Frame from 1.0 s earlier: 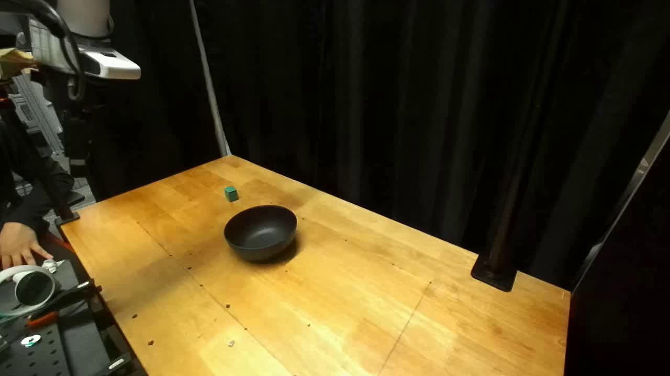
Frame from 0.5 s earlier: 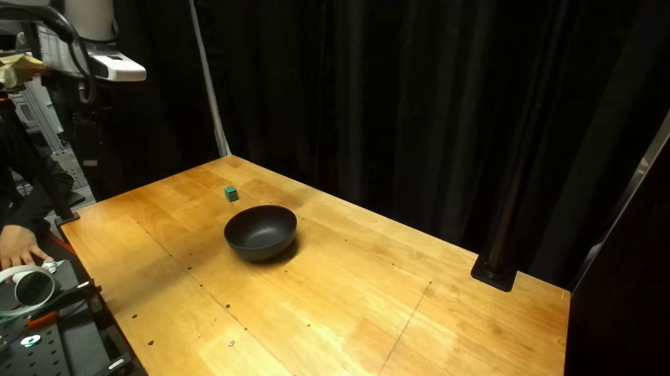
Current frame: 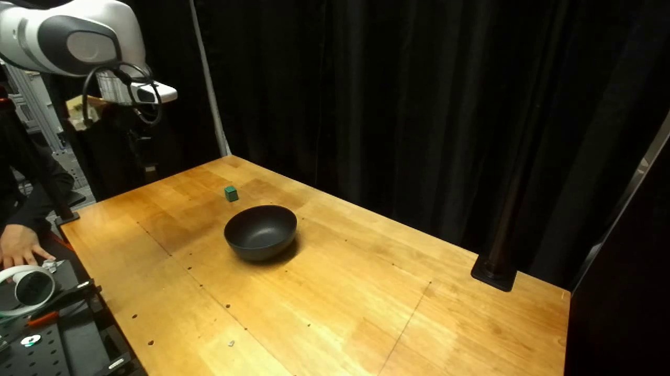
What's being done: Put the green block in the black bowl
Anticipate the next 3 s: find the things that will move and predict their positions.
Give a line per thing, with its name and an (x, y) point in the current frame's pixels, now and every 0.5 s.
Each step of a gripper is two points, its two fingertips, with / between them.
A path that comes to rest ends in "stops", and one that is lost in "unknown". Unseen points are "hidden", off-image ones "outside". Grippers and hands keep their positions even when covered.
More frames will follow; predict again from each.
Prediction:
green block: (231, 193) (231, 193) (231, 193) (231, 193) (234, 190) (243, 179) (261, 218)
gripper: (153, 179)/(144, 167) (199, 187)/(190, 177) (220, 196)/(212, 188) (233, 198)/(225, 190) (238, 196)/(234, 192) (249, 178)/(248, 175) (245, 182)/(250, 180)

